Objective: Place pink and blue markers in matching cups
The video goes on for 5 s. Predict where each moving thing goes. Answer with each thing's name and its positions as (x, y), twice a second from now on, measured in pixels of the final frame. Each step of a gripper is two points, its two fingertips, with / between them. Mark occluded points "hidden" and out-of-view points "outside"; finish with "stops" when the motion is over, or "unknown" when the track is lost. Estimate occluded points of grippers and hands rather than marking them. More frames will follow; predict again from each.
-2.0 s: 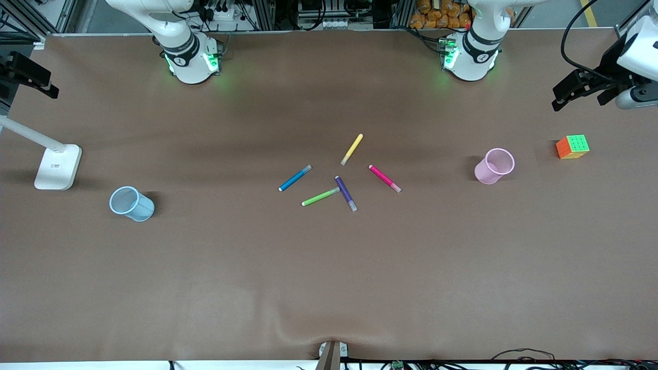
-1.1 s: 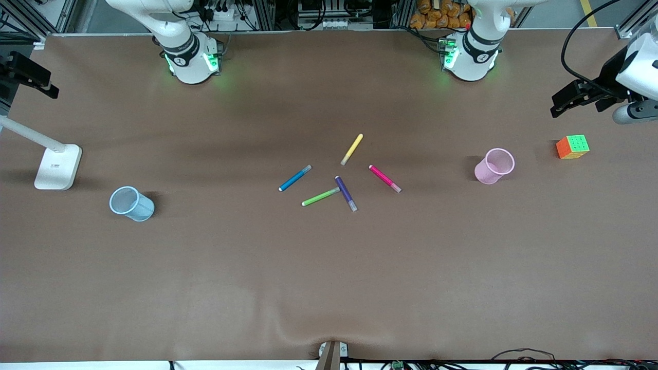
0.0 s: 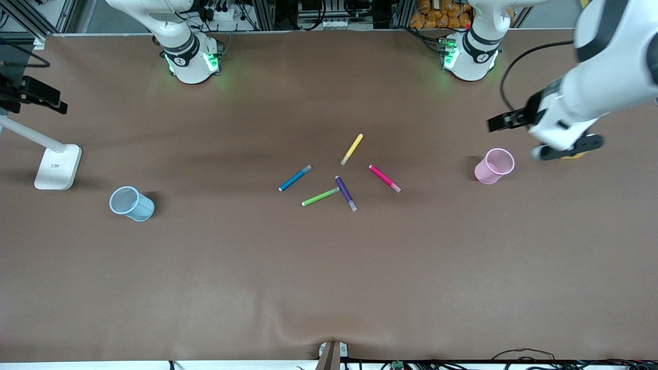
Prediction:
blue marker: (295, 178) (295, 178) (295, 178) (295, 178) (295, 178) (295, 178) (295, 179) (296, 181) (291, 182) (261, 179) (206, 182)
pink marker: (385, 179) (385, 179) (385, 179) (385, 179) (385, 179) (385, 179) (386, 179) (387, 179) (394, 178) (427, 176) (462, 166)
robot's left gripper: (492, 129)/(527, 121) (452, 149)/(482, 136) (431, 163)/(455, 148) (407, 175)/(427, 159) (395, 180)/(413, 164) (392, 187)/(409, 171) (389, 188)/(400, 176) (388, 184)/(395, 177) (397, 186)/(400, 183) (436, 183)/(439, 180) (473, 176)/(477, 173)
robot's right gripper: (21, 109)/(65, 110) (39, 126)/(80, 126) (79, 134)/(117, 139) (140, 158)/(170, 171) (204, 164)/(228, 181) (261, 168)/(280, 188) (289, 169)/(305, 189) (301, 169)/(312, 182) (305, 172)/(308, 175) (273, 167)/(276, 171) (214, 164)/(219, 168)

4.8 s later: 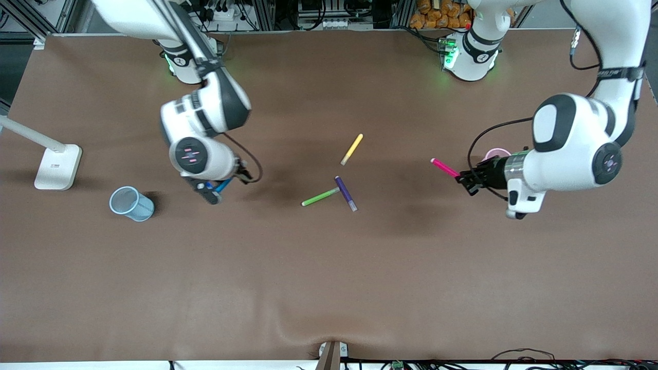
blue marker: (226, 182) (177, 183) (138, 183) (135, 189) (133, 195) stops
pink marker: (448, 170) (483, 162) (501, 159) (512, 160) (523, 161) (526, 162) (519, 162) (509, 165) (498, 163) stops
robot's left gripper: (460, 179)/(463, 175) (496, 172)/(500, 169) (510, 166)/(514, 163) (506, 168)/(510, 165) (513, 169)/(517, 167) (533, 167)/(537, 165) (525, 167)/(529, 165) (512, 168)/(516, 166) (500, 173)/(516, 165) (500, 174)/(523, 163) (512, 176)/(537, 164)
robot's right gripper: (237, 165)/(241, 169) (181, 165)/(186, 168) (145, 164)/(149, 167) (134, 167)/(137, 170) (135, 177)/(138, 180) (119, 179)/(135, 193) (100, 178)/(124, 192) (79, 149)/(111, 157) (33, 101)/(74, 109) (18, 92)/(63, 97) (23, 87)/(67, 89)

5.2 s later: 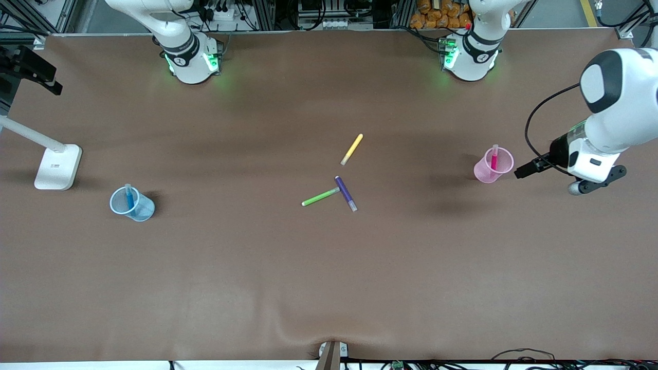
robot's left gripper: (519, 176)/(546, 164) (542, 173)/(572, 160) (565, 164)/(599, 153) (580, 148)/(617, 137) (583, 140)/(623, 131) (580, 131)/(621, 124) (563, 112)/(605, 107) (572, 110)/(614, 104) (574, 106)/(616, 101) (574, 105)/(616, 100) (578, 108)/(621, 102)

